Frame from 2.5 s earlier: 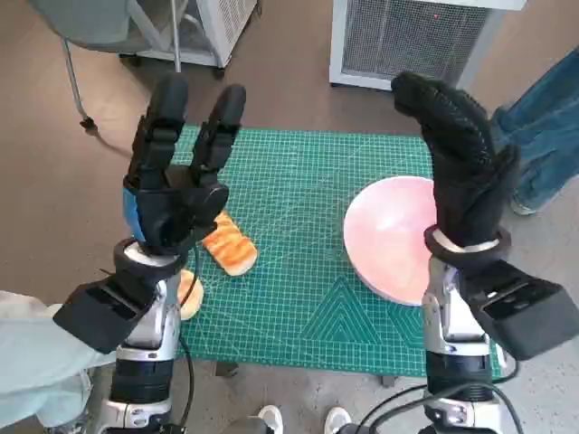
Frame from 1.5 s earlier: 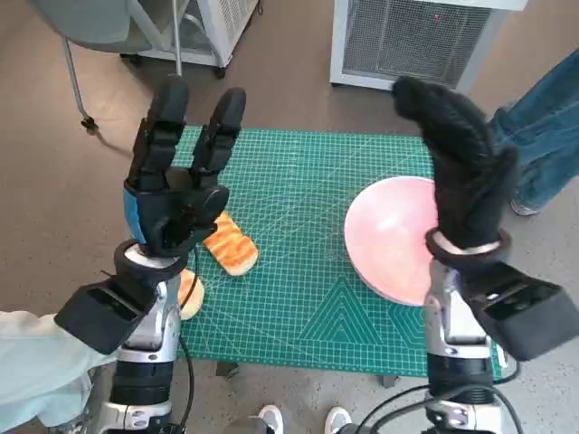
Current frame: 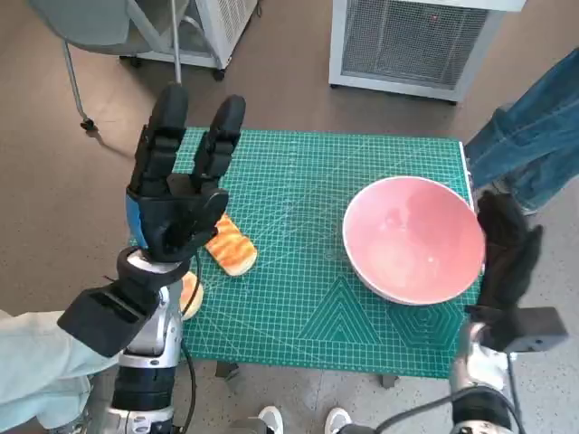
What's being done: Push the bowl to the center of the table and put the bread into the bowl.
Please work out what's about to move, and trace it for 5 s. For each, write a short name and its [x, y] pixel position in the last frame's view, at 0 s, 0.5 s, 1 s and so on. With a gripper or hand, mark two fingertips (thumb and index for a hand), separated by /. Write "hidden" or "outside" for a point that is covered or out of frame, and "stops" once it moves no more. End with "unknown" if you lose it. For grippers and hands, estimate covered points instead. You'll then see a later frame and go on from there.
pink bowl: [413, 241] [360, 238] [322, 244] [309, 261] [312, 256] [320, 245] [327, 235] stops
left gripper: [175, 87]/[236, 99] [175, 85]/[235, 98] [172, 86]/[231, 100] [171, 88]/[230, 101] [163, 87]/[221, 100] [153, 86]/[210, 99] [142, 84]/[199, 98] [172, 106]/[195, 146] [211, 133]/[192, 207] [234, 175]/[191, 240] [248, 213]/[192, 263]
right gloved robot hand: [539, 228]/[488, 194] [475, 216]/[433, 195] [449, 189]/[407, 172] [438, 165]/[395, 150] [454, 161]/[395, 133] [476, 162]/[397, 117] [499, 163]/[399, 100] [504, 169]/[397, 100] [506, 177]/[393, 105] [508, 179]/[394, 109] [509, 180]/[396, 114]

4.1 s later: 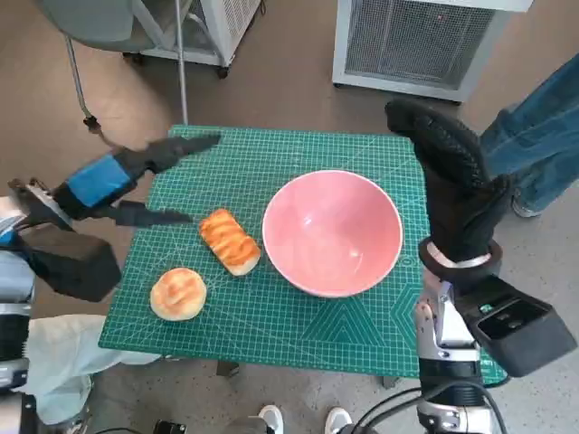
long striped bread: [227, 242] [227, 242] [227, 242] [227, 242] [227, 242] [227, 242] [227, 241] [225, 241] [210, 220] [199, 117] [274, 137]
left gripper: [219, 138]/[191, 219] [238, 184]/[191, 245] [248, 214]/[192, 264] [245, 214]/[193, 265] [246, 209]/[196, 259] [251, 211]/[202, 260] [251, 219]/[208, 260] [245, 227]/[209, 254] [230, 205]/[191, 234] [222, 92]/[178, 142] [303, 105]/[251, 155]
right gloved robot hand: [507, 178]/[392, 106] [508, 179]/[394, 110] [509, 182]/[396, 115] [510, 185]/[398, 119] [508, 187]/[398, 121] [504, 192]/[397, 123] [506, 195]/[398, 127] [510, 197]/[401, 129] [511, 198]/[403, 127] stops

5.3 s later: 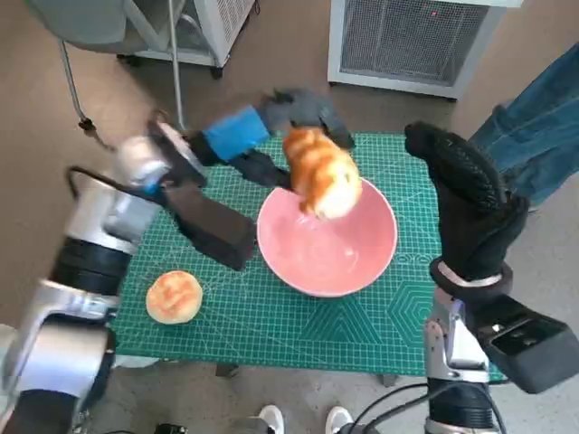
long striped bread: [322, 173] [329, 208] [326, 228] [311, 251] [318, 251] [324, 248] [331, 245] stops
round bread bun: [176, 295] [176, 295] [176, 295] [176, 295] [176, 295] [176, 295] [176, 295] [176, 295] [178, 297] [181, 292] [188, 290]
left gripper: [351, 145]/[297, 184] [356, 191]/[306, 219] [355, 203]/[306, 242] [321, 155]/[270, 241] [204, 132]/[174, 237] [189, 174]/[157, 273] [174, 216]/[140, 308] [199, 253]/[159, 329] [205, 266]/[168, 329] [209, 269]/[175, 316] [214, 278]/[180, 313]
right gloved robot hand: [524, 200]/[411, 128] [528, 201]/[415, 129] [531, 203]/[416, 129] [526, 200]/[411, 128] [526, 200]/[411, 127] [515, 198]/[403, 128] [504, 196]/[394, 130] [510, 196]/[396, 130] [518, 196]/[403, 128] [519, 197]/[404, 129] [525, 195]/[408, 127]

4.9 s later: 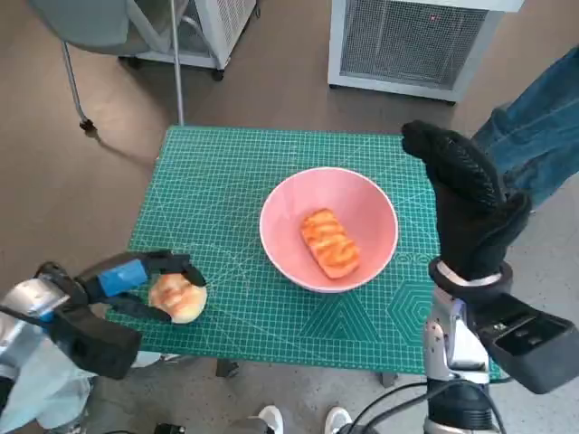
round bread bun: [177, 296] [230, 267] [282, 239] [322, 219] [313, 235] [307, 240] [302, 243] [299, 246] stops
left gripper: [204, 283]/[170, 318] [256, 258]/[220, 291] [309, 233]/[270, 263] [350, 213]/[308, 244] [346, 216]/[301, 256] [299, 177]/[283, 210] [240, 127]/[263, 150] [190, 87]/[246, 100] [179, 82]/[238, 94] [167, 77]/[231, 87] [157, 73]/[225, 82]
right gloved robot hand: [525, 195]/[408, 127] [526, 196]/[408, 129] [527, 197]/[409, 130] [528, 198]/[409, 132] [531, 200]/[412, 132] [530, 192]/[409, 125] [527, 182]/[406, 116] [524, 173]/[402, 107] [522, 168]/[398, 101] [520, 164]/[395, 94] [518, 160]/[392, 89]

